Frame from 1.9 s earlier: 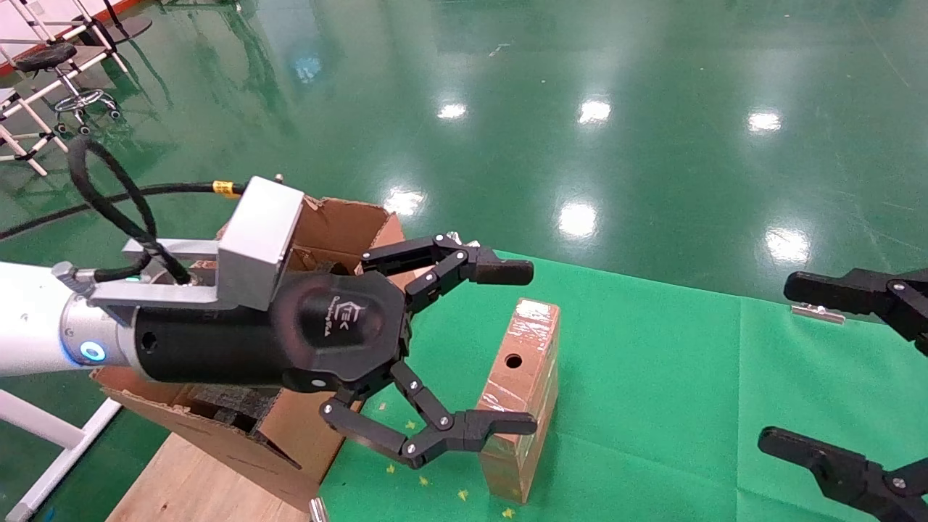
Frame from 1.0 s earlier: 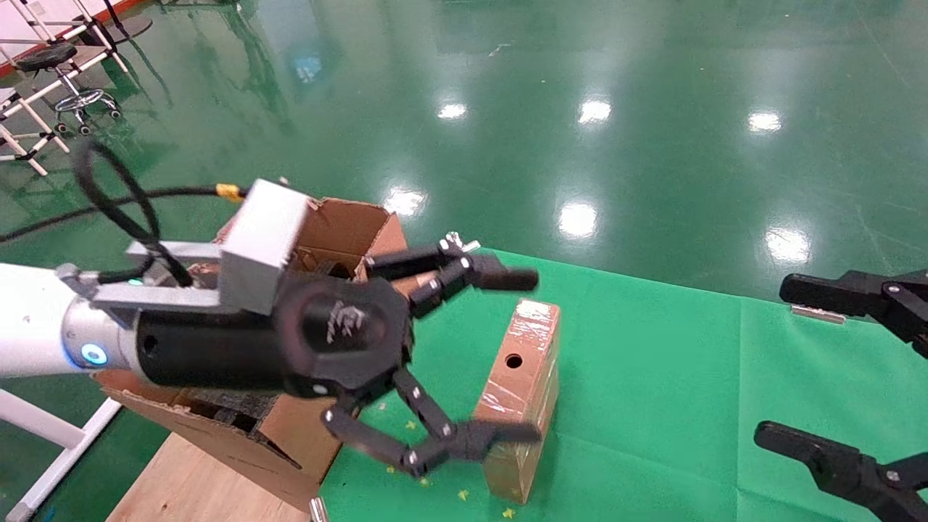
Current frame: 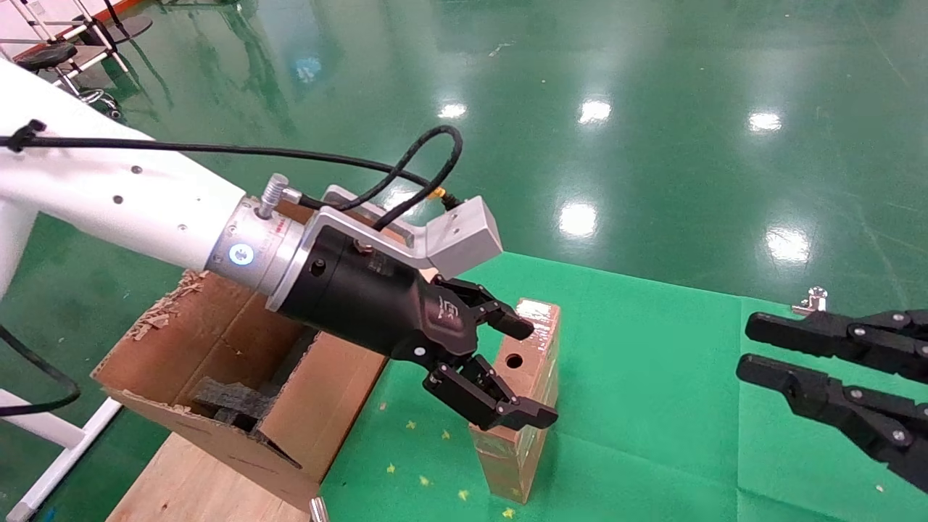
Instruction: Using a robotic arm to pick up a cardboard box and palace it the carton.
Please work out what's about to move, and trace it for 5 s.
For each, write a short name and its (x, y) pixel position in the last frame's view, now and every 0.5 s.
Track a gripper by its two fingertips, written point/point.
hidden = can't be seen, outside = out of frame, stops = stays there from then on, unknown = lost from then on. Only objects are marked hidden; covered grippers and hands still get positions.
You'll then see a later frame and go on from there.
small taped cardboard box: (519, 400) (519, 400) (519, 400) (519, 400) (519, 400) (521, 400) (528, 415) (536, 291) (365, 188) (245, 186) (197, 225)
robot's left gripper: (551, 412)/(537, 337) (546, 379)/(517, 323) (547, 388)/(508, 343) (554, 403)/(513, 355) (557, 410)/(517, 362) (555, 406)/(521, 366) (552, 397)/(534, 376) (526, 266)/(517, 258) (364, 121)/(357, 116) (228, 161)/(221, 157) (177, 213)/(169, 211)
robot's right gripper: (891, 418)/(899, 365) (888, 396)/(890, 383) (888, 393)/(890, 385) (889, 393)/(890, 385) (889, 404)/(893, 375) (899, 439)/(912, 351) (922, 476)/outside outside stops

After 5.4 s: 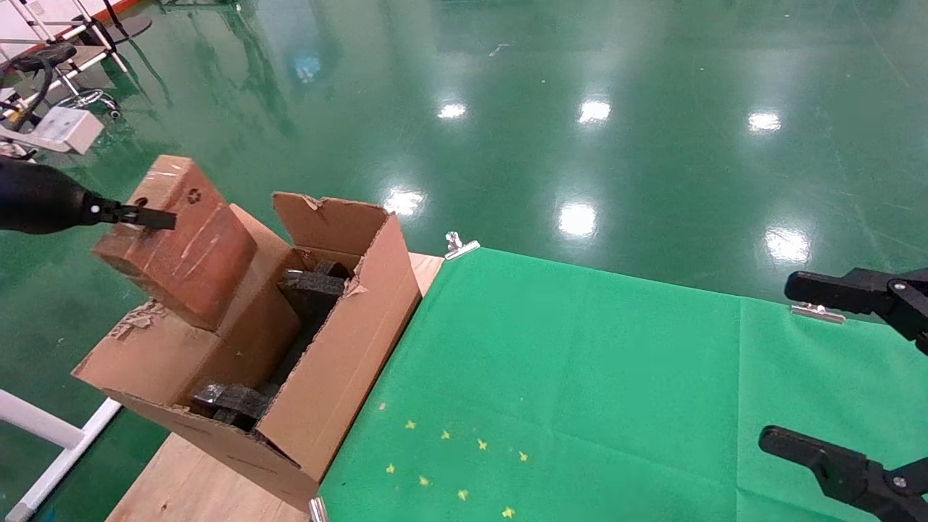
small taped cardboard box: (177, 241) (191, 265) (206, 289) (220, 313) (232, 325) (241, 336) (244, 340) (246, 342) (270, 364) (276, 370) (276, 370)
robot's left gripper: (176, 216)/(168, 214) (189, 240)/(182, 238) (193, 271)/(186, 269) (207, 290)/(200, 289) (223, 306)/(216, 305) (236, 321)/(230, 320) (245, 330)/(239, 329) (246, 329)/(235, 328) (251, 320)/(226, 317) (270, 272)/(232, 270) (356, 185)/(327, 196)

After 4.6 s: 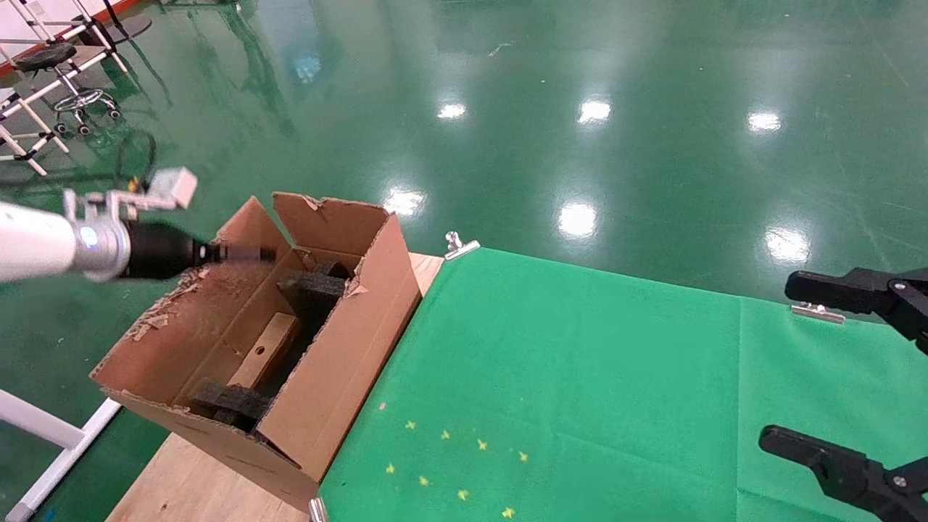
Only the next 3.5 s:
robot's left gripper: (282, 253)/(244, 253) (379, 180)/(352, 193) (442, 188)/(421, 202) (469, 215)/(449, 208) (494, 258)/(477, 220) (514, 323)/(504, 244) (528, 407)/(527, 284) (529, 421)/(530, 291)

